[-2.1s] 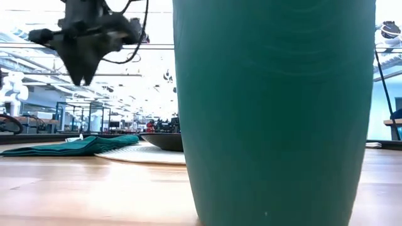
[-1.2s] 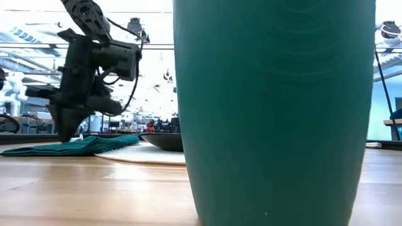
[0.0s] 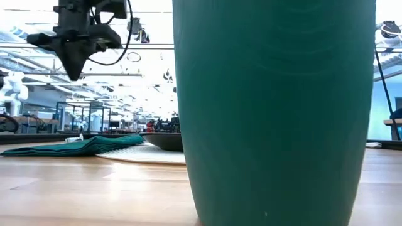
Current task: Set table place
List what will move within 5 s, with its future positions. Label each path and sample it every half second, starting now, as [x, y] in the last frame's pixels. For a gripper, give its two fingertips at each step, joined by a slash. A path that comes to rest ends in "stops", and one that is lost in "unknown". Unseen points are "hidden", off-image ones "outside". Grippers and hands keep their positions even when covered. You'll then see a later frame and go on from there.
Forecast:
silver fork: [74, 139] [74, 139] [74, 139] [74, 139] [80, 128] [97, 94] [114, 61] [145, 44] hidden hidden hidden
robot's left gripper: [73, 80]/[73, 80] [79, 95]/[82, 95] [78, 117]/[89, 119] [61, 135]/[73, 137] [67, 143]/[79, 144] [70, 131]/[71, 131] [112, 63]/[112, 63] [144, 45]/[144, 45] [189, 35]/[189, 35] [198, 42]/[198, 42] [198, 43]/[198, 43]
robot's right gripper: outside outside outside outside [292, 2]/[292, 2] [292, 1]/[292, 1] outside outside outside [228, 8]/[229, 12] [230, 19]/[235, 30]

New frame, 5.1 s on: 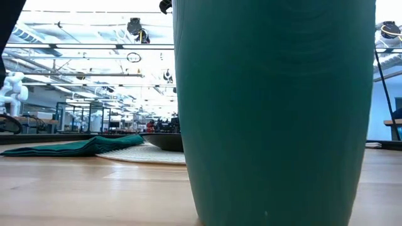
silver fork: hidden hidden hidden hidden hidden [125, 82] [120, 90] [111, 104] [102, 118] [95, 127] [94, 130]
robot's left gripper: [198, 43]/[198, 43] [198, 43]/[198, 43] [200, 47]/[206, 51] [186, 28]/[194, 29] [140, 4]/outside [99, 14]/[105, 6] [94, 21]/[98, 14] [97, 19]/[102, 14] [99, 19]/[104, 14] [102, 17]/[107, 12] [102, 18]/[107, 12]
robot's right gripper: [229, 25]/[235, 35] [225, 36]/[229, 44] [227, 41]/[227, 41] [228, 41]/[228, 41] [211, 50]/[211, 50] [161, 74]/[161, 74] [123, 101]/[123, 101] [124, 114]/[124, 114] [120, 113]/[120, 113] [118, 120]/[118, 120] [117, 120]/[117, 120]

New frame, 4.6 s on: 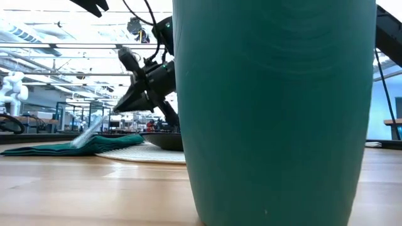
silver fork: [94, 129] [94, 131] [92, 135] [95, 142] stops
robot's left gripper: [102, 17]/[107, 12] [102, 18]/[107, 12] [102, 18]/[107, 12] [103, 20]/[109, 15] [104, 20]/[110, 15] [116, 15]/[122, 9] [140, 9]/[143, 5] [165, 21]/[165, 7] [162, 46]/[162, 30] [162, 44]/[163, 27] [155, 40]/[154, 21]
robot's right gripper: [118, 119]/[118, 119] [117, 121]/[117, 122] [117, 119]/[123, 125] [129, 91]/[135, 96] [193, 68]/[193, 68] [283, 45]/[283, 45] outside outside outside outside outside

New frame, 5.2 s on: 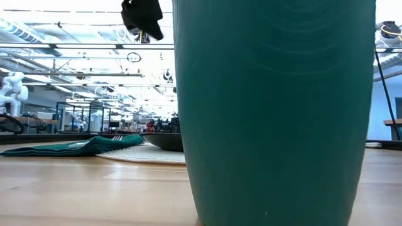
robot's left gripper: [162, 37]/[161, 19] outside outside outside outside outside outside outside outside outside outside

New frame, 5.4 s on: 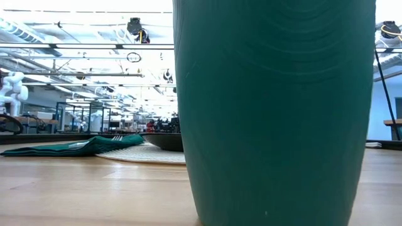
robot's right gripper: outside outside outside outside outside [285, 71]/[286, 72] [289, 132]/[290, 133] [283, 147]/[284, 148] [283, 148]/[288, 152] [291, 138]/[295, 140] [330, 101]/[330, 101]

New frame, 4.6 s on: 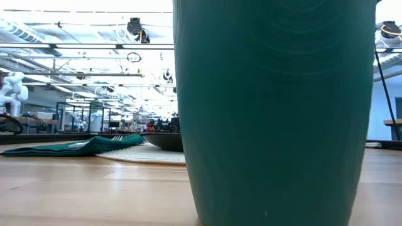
robot's left gripper: outside outside outside outside outside outside outside outside outside [160, 9]/[166, 1] outside
robot's right gripper: [297, 126]/[300, 128] [335, 105]/[335, 105] [345, 123]/[346, 123] [343, 138]/[343, 138] [355, 153]/[355, 153] [320, 132]/[320, 132] [321, 134]/[327, 134] [321, 148]/[330, 147] [321, 151]/[322, 151] [249, 67]/[250, 67] outside

